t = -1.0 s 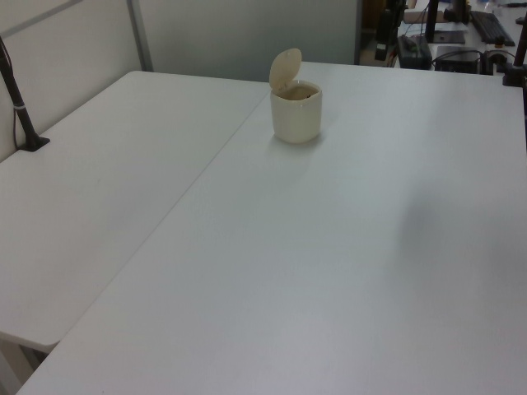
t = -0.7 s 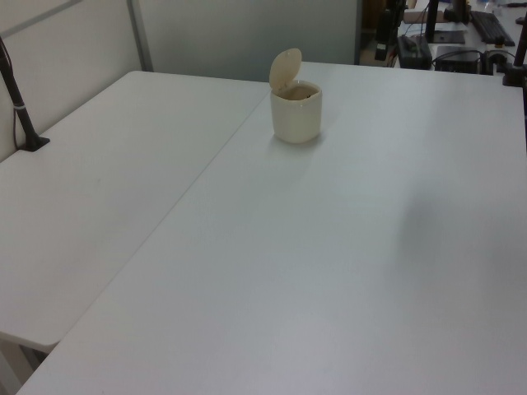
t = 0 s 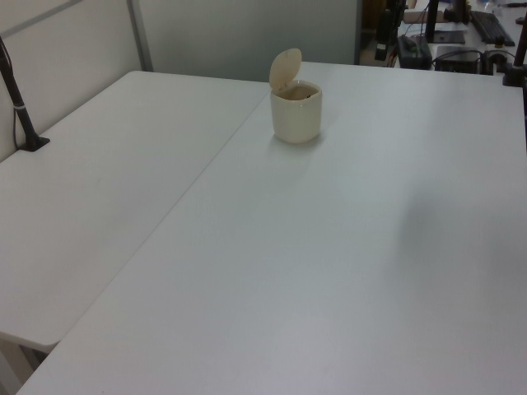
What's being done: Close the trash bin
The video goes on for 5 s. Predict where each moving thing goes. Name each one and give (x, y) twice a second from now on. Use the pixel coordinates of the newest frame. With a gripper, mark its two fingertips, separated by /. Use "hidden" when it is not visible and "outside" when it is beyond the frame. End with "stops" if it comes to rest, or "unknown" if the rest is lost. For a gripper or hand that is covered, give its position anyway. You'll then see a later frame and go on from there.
gripper: (389, 45)/(380, 59) (390, 45)/(380, 59) (360, 37)/(344, 47) (324, 27)/(306, 28) (306, 20)/(301, 19) (296, 25)/(296, 25) (291, 39)/(290, 39) (288, 47)/(288, 47) (289, 51)/(288, 51) (288, 55)/(288, 55) (291, 76)/(290, 76)

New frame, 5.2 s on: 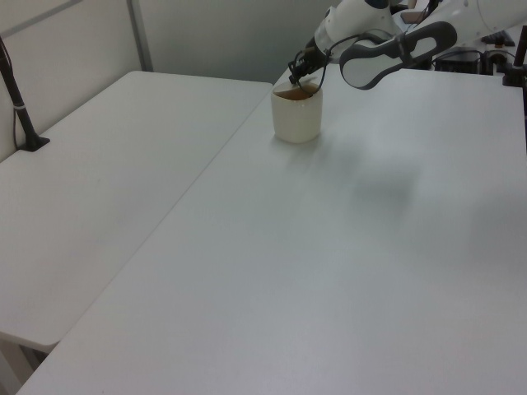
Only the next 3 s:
gripper: (292, 81)/(292, 81) (295, 91)/(294, 91) (296, 91)/(296, 91) (310, 74)/(310, 74) (347, 45)/(347, 45) (400, 28)/(392, 29) (406, 32)/(391, 42)

